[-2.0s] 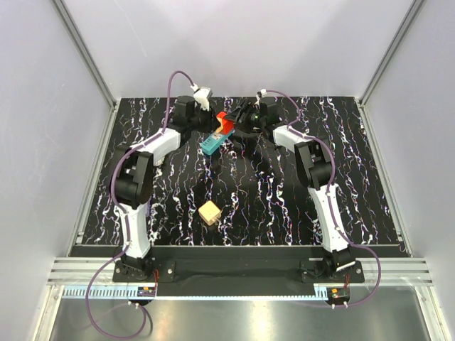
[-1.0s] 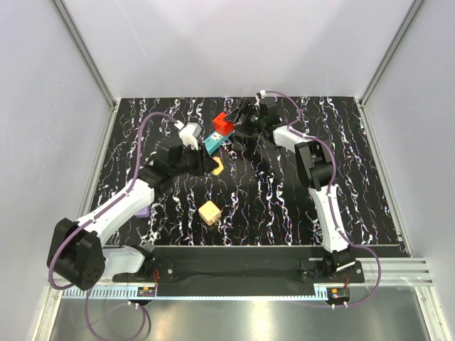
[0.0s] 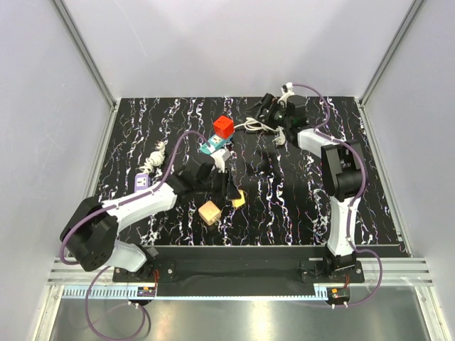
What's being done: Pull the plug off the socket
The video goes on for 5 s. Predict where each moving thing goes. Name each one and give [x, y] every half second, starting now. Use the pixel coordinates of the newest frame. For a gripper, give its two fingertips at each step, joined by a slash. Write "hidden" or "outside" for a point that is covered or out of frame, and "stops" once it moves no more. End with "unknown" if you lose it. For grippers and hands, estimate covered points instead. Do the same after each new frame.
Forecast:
small yellow plug: [237, 199] [235, 215] [237, 220] [243, 218] [247, 216] stops
robot's left gripper: [235, 195]/[240, 196] [233, 216]/[238, 217] [228, 217]/[241, 218] [216, 175]/[234, 178] [197, 144]/[214, 144] [201, 141]/[214, 146] [206, 144]/[221, 150] [208, 147]/[219, 152] [207, 149]/[218, 153] stops
robot's right gripper: [246, 112]/[258, 119] [254, 112]/[266, 120] [254, 111]/[265, 119] [254, 111]/[266, 118] [252, 107]/[264, 112] [250, 106]/[262, 112] [241, 105]/[253, 110] [237, 108]/[250, 110] [227, 123]/[240, 120] [226, 125]/[238, 120] [224, 127]/[235, 121]

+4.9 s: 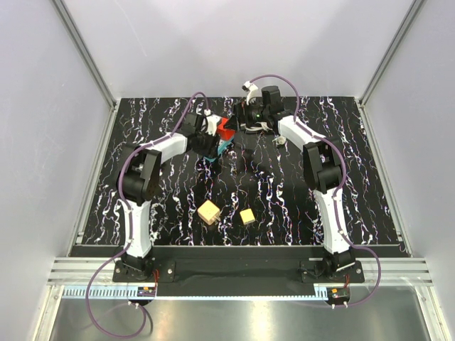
robot's left gripper: [208, 151]/[217, 156] [207, 151]/[215, 155] [206, 151]/[215, 155] [206, 149]/[215, 153] [207, 143]/[215, 146] [208, 141]/[208, 141] [216, 144]/[216, 144] stops
robot's right gripper: [224, 127]/[236, 121] [221, 132]/[232, 125] [218, 137]/[231, 128] [218, 136]/[232, 127] [218, 135]/[231, 126] [218, 133]/[232, 125] [218, 133]/[232, 125] [218, 133]/[232, 125] [218, 132]/[231, 123] [216, 132]/[227, 123] [218, 134]/[227, 126]

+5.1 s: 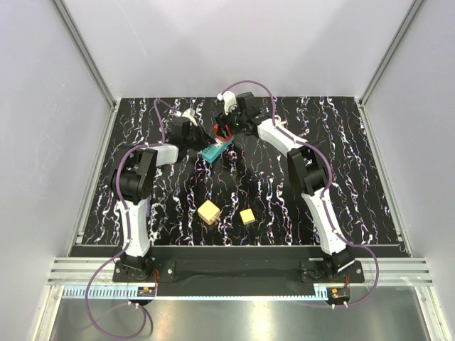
red cube plug: [223, 131] [223, 130] [223, 129] [225, 125] [229, 124] [252, 154] [271, 195] [273, 214] [271, 213] stops
robot's left gripper: [215, 142]/[215, 142] [216, 141]/[216, 141] [216, 141]/[216, 141] [216, 141]/[216, 141] [215, 145]/[215, 145] [206, 145]/[207, 145] [205, 179]/[206, 180] [200, 190]/[202, 191] [198, 193]/[200, 193] [197, 195]/[202, 195] [196, 204]/[205, 204]
robot's right gripper: [218, 134]/[227, 126] [218, 132]/[227, 125] [218, 131]/[228, 124] [219, 127]/[229, 120] [223, 125]/[235, 119] [244, 148]/[258, 146] [263, 200]/[278, 199] [266, 216]/[281, 215] [262, 214]/[277, 213] [255, 202]/[277, 201] [265, 201]/[283, 207]

